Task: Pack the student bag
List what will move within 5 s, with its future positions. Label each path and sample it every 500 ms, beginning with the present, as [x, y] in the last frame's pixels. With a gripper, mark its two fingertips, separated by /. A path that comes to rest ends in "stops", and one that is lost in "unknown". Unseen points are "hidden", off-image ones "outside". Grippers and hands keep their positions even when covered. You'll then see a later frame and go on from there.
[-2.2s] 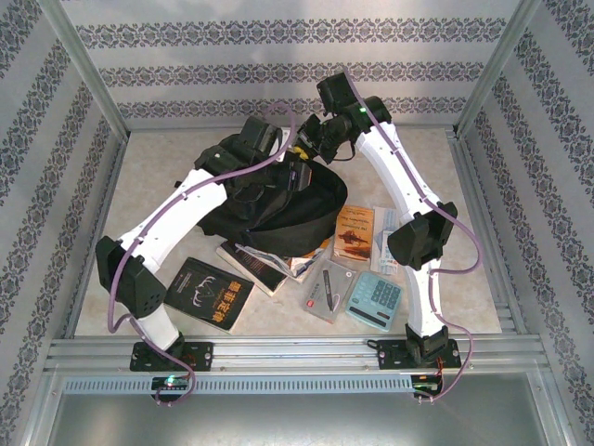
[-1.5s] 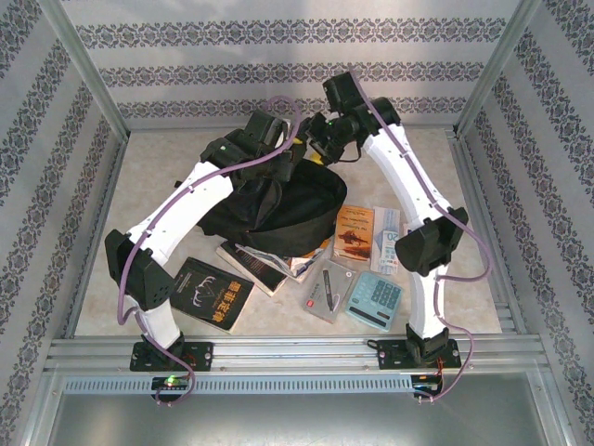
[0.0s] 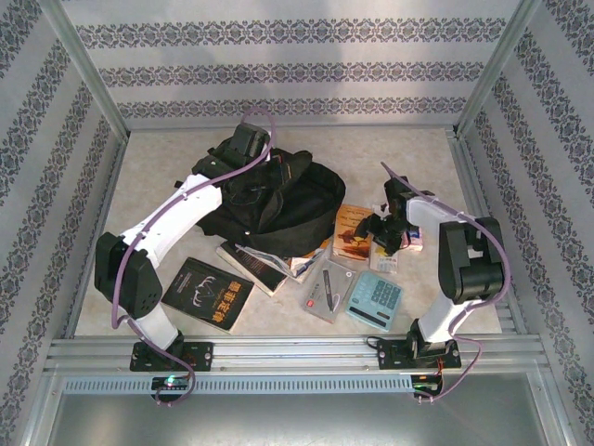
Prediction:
black backpack: [266, 199] [264, 197] [261, 196] [253, 194] [242, 190] [231, 187] [229, 187] [231, 187] [239, 189] [250, 191] [252, 188]
orange paperback book: [353, 232] [348, 230] [346, 229] [338, 227] [325, 220] [313, 213] [310, 212] [321, 213] [328, 195] [313, 171] [285, 174]
orange booklet with QR code: [281, 243] [280, 242] [278, 242] [272, 240] [260, 235] [249, 230] stops
robot's left gripper: [285, 174]/[286, 174] [288, 178]/[289, 178] [288, 180]/[289, 179] [289, 182]/[289, 182] [289, 187]/[290, 186] [287, 188]/[288, 188] [285, 189]/[286, 189] [283, 188]/[284, 188] [266, 158]/[267, 158] [256, 148]/[257, 147] [258, 141]/[259, 141]
robot's right gripper: [358, 240]/[375, 250] [355, 228]/[369, 236] [348, 231]/[362, 237] [337, 229]/[357, 239] [331, 207]/[342, 221] [320, 202]/[328, 217] [310, 199]/[318, 212] [320, 219]/[322, 222] [347, 194]/[351, 198] [306, 166]/[309, 170] [285, 179]/[289, 184]

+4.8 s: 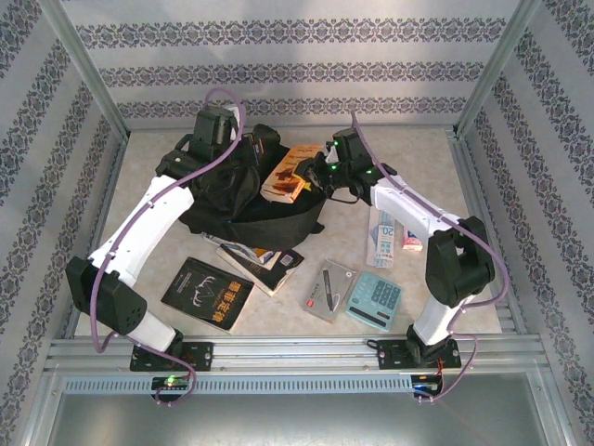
black backpack: [251, 190] [254, 185] [258, 179] [256, 179] [255, 182] [256, 188] stops
orange paperback book: [291, 174] [276, 174] hidden hidden hidden hidden hidden hidden hidden hidden hidden
grey compass case: [329, 290] [329, 290] [329, 290] [329, 290] [329, 290] [329, 289] [329, 288] [330, 269] [330, 259] [331, 259] [337, 247]
robot's left gripper: [257, 145]/[257, 145] [266, 140]/[267, 140] [271, 130]/[272, 130] [264, 127]/[264, 127] [261, 139]/[262, 139] [271, 157]/[272, 157] [268, 161]/[268, 161] stops
robot's right gripper: [294, 174]/[297, 178] [267, 177]/[271, 182] [251, 170]/[254, 175] [249, 168]/[263, 183] [278, 162]/[297, 172] [325, 232]/[340, 235] [330, 281]/[341, 282] [323, 241]/[339, 239] [315, 255]/[347, 250] [317, 262]/[348, 257] [317, 268]/[347, 263]

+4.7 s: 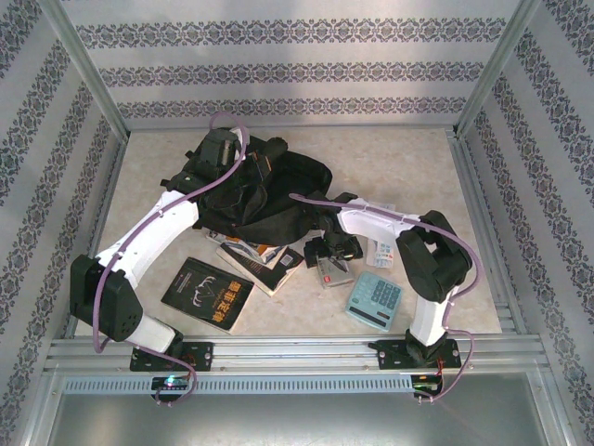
black backpack: [256, 191] [257, 191] [257, 191] [258, 190] [258, 186] [259, 181] [260, 178] [262, 182] [265, 191] stops
grey compass case: [331, 259] [341, 238] [350, 217] [321, 180] [291, 176] [277, 178] [269, 178] [264, 182] [260, 188] stops
robot's left gripper: [266, 165]/[267, 165] [267, 166]/[267, 165] [268, 162]/[268, 161] [267, 153]/[267, 153] [267, 141]/[268, 141] [275, 130]/[276, 130] [277, 125]/[278, 125] [274, 134]/[274, 134] [274, 145]/[274, 144] [273, 152]/[274, 152] [271, 154]/[272, 154]
robot's right gripper: [317, 265]/[348, 259] [322, 266]/[348, 263] [336, 239]/[362, 240] [302, 163]/[324, 176] [272, 173]/[291, 188] [262, 177]/[280, 194] [248, 162]/[269, 182] [269, 164]/[284, 175] [327, 180]/[340, 186] [404, 275]/[405, 276] [405, 303]/[406, 304]

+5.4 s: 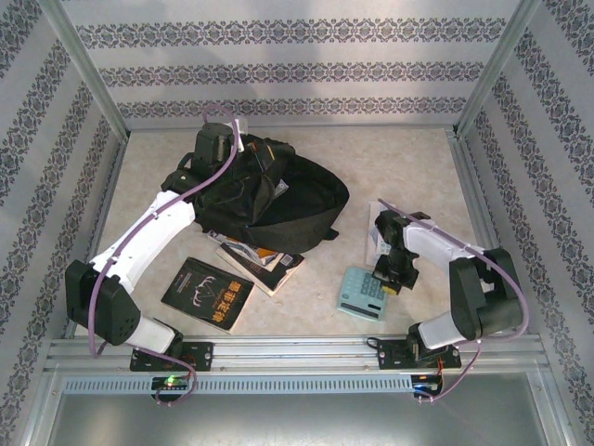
light blue calculator: [364, 294] [359, 289] [360, 289] [369, 283] [383, 272] [380, 272] [379, 271] [379, 264] [374, 253] [374, 241] [365, 213]
clear ruler set pouch: [381, 235] [381, 235] [381, 235] [382, 232] [384, 226] [384, 226] [384, 226] [384, 225] [382, 221] stops
robot's right gripper: [389, 291]/[390, 292] [346, 230]/[347, 230] [322, 294]/[322, 294] [336, 312]/[337, 312] [368, 294]/[368, 294] [379, 272]/[393, 281] [391, 279]/[401, 295] [386, 279]/[391, 288] [387, 265]/[391, 274] [386, 257]/[387, 260] [380, 219]/[382, 221]

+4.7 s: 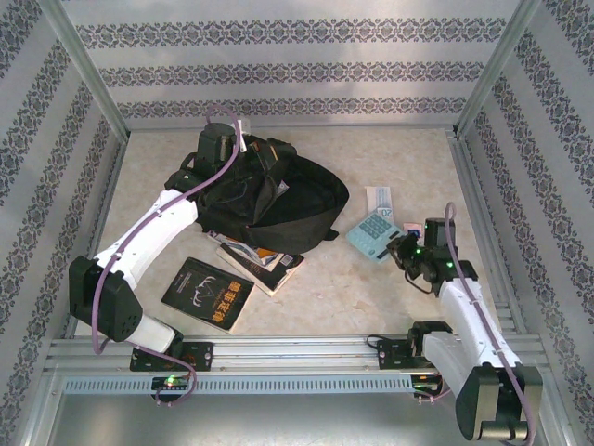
black backpack: [265, 194] [261, 192] [263, 193] [274, 184] [286, 174] [297, 170] [296, 170] [289, 169] [281, 169] stops
grey compass case: [261, 189] [260, 190] [260, 192] [271, 185] [283, 178] [295, 177] [298, 173] [291, 171] [282, 169] [277, 169] [275, 169]
light blue calculator: [376, 236] [357, 197] [320, 183] [308, 179] [295, 176] hidden hidden hidden hidden hidden hidden
orange booklet with QR code: [250, 233] [250, 233] [250, 233] [257, 236] [264, 239] [272, 241] stops
robot's left gripper: [274, 155]/[275, 155] [269, 146]/[269, 146] [267, 146]/[268, 146] [277, 136]/[278, 136] [308, 117]/[309, 116] [315, 117]/[316, 116] [300, 110]/[301, 110] [295, 122]/[295, 121] [266, 111]/[266, 111] [262, 112]/[263, 112] [269, 119]/[270, 119]
robot's right gripper: [389, 247]/[390, 250] [373, 203]/[376, 205] [338, 187]/[341, 188] [309, 193]/[311, 195] [291, 175]/[292, 177] [282, 153]/[291, 167] [298, 152]/[309, 164] [340, 150]/[354, 159] [379, 187]/[395, 196] [375, 201]/[390, 208] [364, 221]/[379, 227]

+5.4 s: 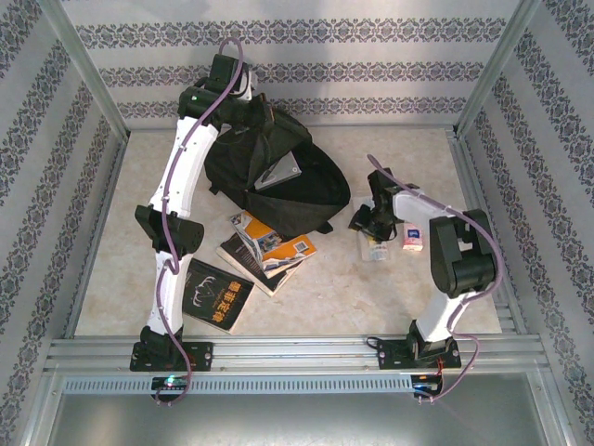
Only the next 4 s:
clear ruler set pouch: [369, 229] [356, 244] [356, 244] [348, 245] [338, 243] [338, 239] [343, 235] [347, 232] [362, 194]
robot's right gripper: [354, 230]/[367, 238] [359, 226]/[373, 236] [358, 234]/[377, 244] [348, 242]/[366, 250] [335, 245]/[348, 257] [334, 232]/[341, 241] [332, 234]/[335, 238] [343, 233]/[344, 235] [369, 201]/[370, 202]

